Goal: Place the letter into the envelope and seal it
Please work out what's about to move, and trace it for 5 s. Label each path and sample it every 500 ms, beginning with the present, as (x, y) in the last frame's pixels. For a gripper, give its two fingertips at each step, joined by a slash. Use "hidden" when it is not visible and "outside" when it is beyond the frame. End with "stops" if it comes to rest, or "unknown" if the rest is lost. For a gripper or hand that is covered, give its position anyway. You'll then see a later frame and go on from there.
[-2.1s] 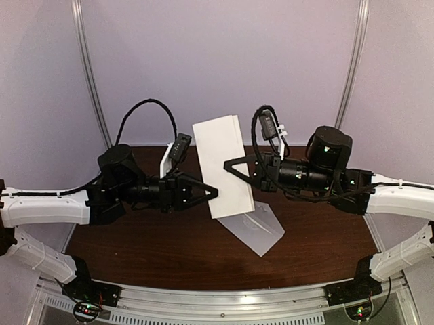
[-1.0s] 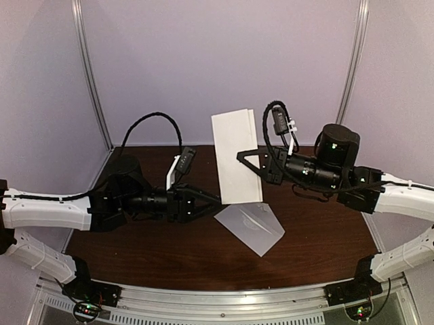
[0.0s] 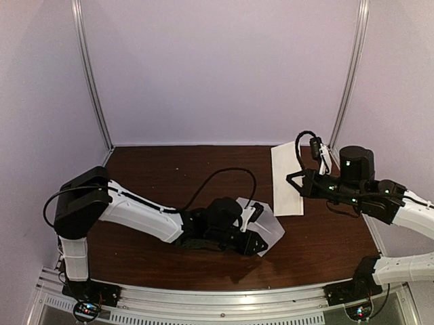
folded white letter: (288, 179) (290, 181) (291, 185) (284, 200) (281, 224) (280, 238) (277, 245) (273, 244) (269, 243) (265, 241) (262, 240)
pale grey envelope: (252, 225) (252, 225) (250, 230) (251, 241) stops
robot's left gripper: (262, 245)/(267, 247) (265, 247)/(269, 249) (253, 254)/(256, 256) (229, 261)/(233, 263) (229, 229)/(236, 231) (225, 228)/(233, 229) (225, 233)/(233, 234) (230, 231)/(236, 232) stops
robot's right gripper: (288, 177)/(288, 177) (291, 179)/(291, 179) (291, 183)/(291, 183) (283, 193)/(283, 193) (280, 220)/(280, 220) (280, 239)/(280, 239) (278, 243)/(278, 243) (274, 243)/(274, 243) (270, 241)/(270, 241) (265, 237)/(265, 237) (261, 238)/(261, 238)

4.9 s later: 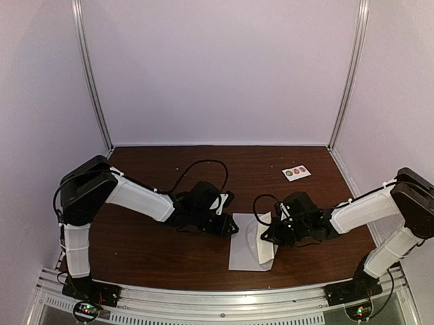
folded white letter: (262, 240) (262, 240) (266, 235) (267, 238) (267, 238) (267, 238) (266, 238) (264, 239) (259, 240) (254, 240) (249, 241)
robot's left gripper: (232, 230)/(238, 231) (232, 230)/(238, 230) (227, 223)/(234, 223) (226, 228)/(233, 228) (230, 235)/(235, 235) (231, 236)/(236, 236) stops
robot's right gripper: (261, 237)/(261, 237) (259, 237)/(260, 238) (265, 225)/(277, 228) (273, 235)/(282, 237) (275, 236)/(280, 236) (274, 230)/(278, 231) (274, 236)/(278, 236) (271, 237)/(274, 238) (268, 238)/(268, 238) (263, 238)/(263, 238) (262, 238)/(264, 239)

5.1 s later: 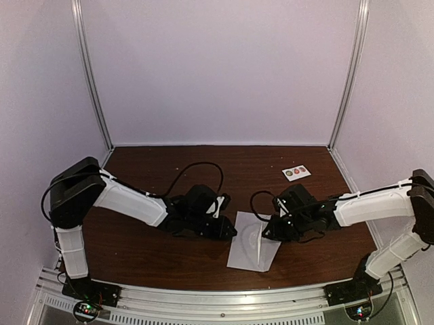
pale grey envelope: (253, 242) (253, 242) (253, 242) (251, 242) (248, 242) (248, 242) (243, 242) stops
robot's left gripper: (231, 233)/(236, 234) (225, 211)/(234, 211) (229, 229)/(235, 229) (230, 238)/(236, 239) (232, 239)/(237, 240) (232, 239)/(237, 240) (227, 244)/(231, 244) (218, 235)/(225, 235) (204, 197)/(213, 196) (196, 194)/(206, 192) (196, 194)/(206, 193)
robot's right gripper: (262, 235)/(267, 236) (278, 206)/(290, 209) (289, 234)/(297, 236) (276, 240)/(282, 241) (257, 241)/(260, 242) (252, 240)/(252, 241) (244, 240)/(244, 240) (242, 231)/(249, 233) (272, 178)/(286, 182) (279, 169)/(291, 172) (279, 174)/(291, 177)

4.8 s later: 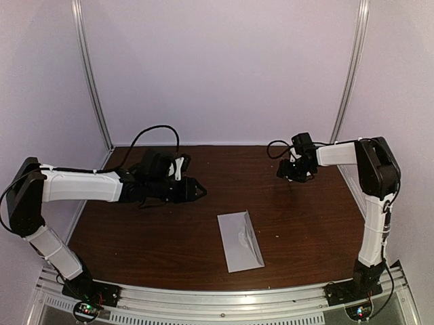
white sticker sheet: (296, 173) (296, 173) (296, 173) hidden (272, 213) (274, 217) (274, 217) (271, 216) stops
robot's left gripper: (196, 194)/(206, 193) (193, 197)/(203, 195) (193, 197)/(202, 195) (192, 198)/(202, 197) (192, 200)/(202, 199) (223, 198)/(233, 197) (249, 206)/(258, 205) (253, 211)/(261, 210) (235, 201)/(244, 200) (225, 211)/(234, 211) (224, 211)/(233, 210)
robot's right gripper: (278, 174)/(291, 177) (279, 175)/(291, 178) (278, 174)/(290, 177) (275, 188)/(285, 191) (259, 219)/(270, 222) (275, 214)/(289, 218) (279, 215)/(288, 219) (275, 212)/(283, 214) (272, 208)/(281, 208) (267, 211)/(274, 210) (267, 214)/(272, 213)

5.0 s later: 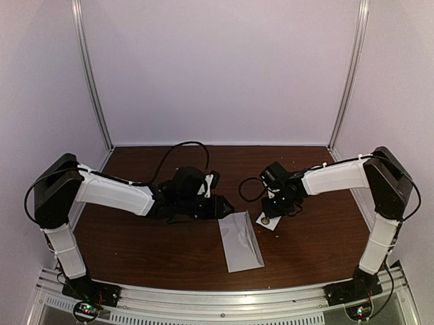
white sticker sheet: (270, 216) (272, 216) (275, 209) (272, 206) (268, 209) (267, 209) (264, 211) (262, 213) (261, 213) (255, 213) (221, 213)
round red sticker: hidden hidden hidden (271, 204) (267, 207) hidden (262, 211) (262, 211) (263, 210) (269, 206) (270, 205)
robot's left gripper: (224, 211)/(233, 210) (223, 212)/(232, 211) (224, 210)/(233, 209) (241, 205)/(251, 204) (253, 213)/(263, 210) (256, 212)/(267, 209) (252, 216)/(262, 213) (256, 215)/(259, 214) (256, 215)/(256, 215) (253, 216)/(253, 216) (238, 211)/(238, 211)
robot's right gripper: (267, 214)/(272, 213) (270, 213)/(271, 213) (274, 199)/(274, 199) (272, 206)/(272, 206) (265, 204)/(265, 204) (264, 206)/(264, 206) (261, 208)/(261, 208) (260, 208)/(260, 208) (262, 208)/(262, 208) (268, 202)/(268, 202) (270, 198)/(270, 198)

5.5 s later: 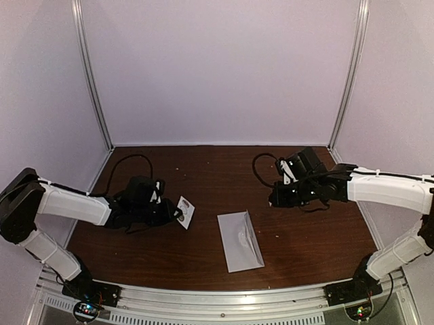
pale grey envelope: (241, 242) (241, 242) (241, 242) (239, 243) (232, 249) (229, 253) stops
round red sticker: (271, 204) (276, 214) (279, 216) (280, 217) (281, 217) (278, 222) (272, 226) (268, 228) (264, 232) (257, 234) (242, 242)
robot's left gripper: (177, 213)/(181, 212) (162, 192)/(176, 190) (244, 194)/(253, 196) (257, 218)/(263, 220) (239, 228)/(244, 231) (212, 236)/(217, 237) (219, 225)/(224, 226) (220, 238)/(223, 238) (216, 244)/(218, 245) stops
robot's right gripper: (269, 200)/(269, 200) (275, 210)/(275, 210) (279, 211)/(279, 211) (280, 212)/(280, 212) (280, 212)/(280, 212) (278, 217)/(278, 217) (271, 222)/(271, 222) (267, 224)/(267, 224) (263, 229)/(263, 229) (255, 230)/(255, 230) (239, 237)/(239, 237)

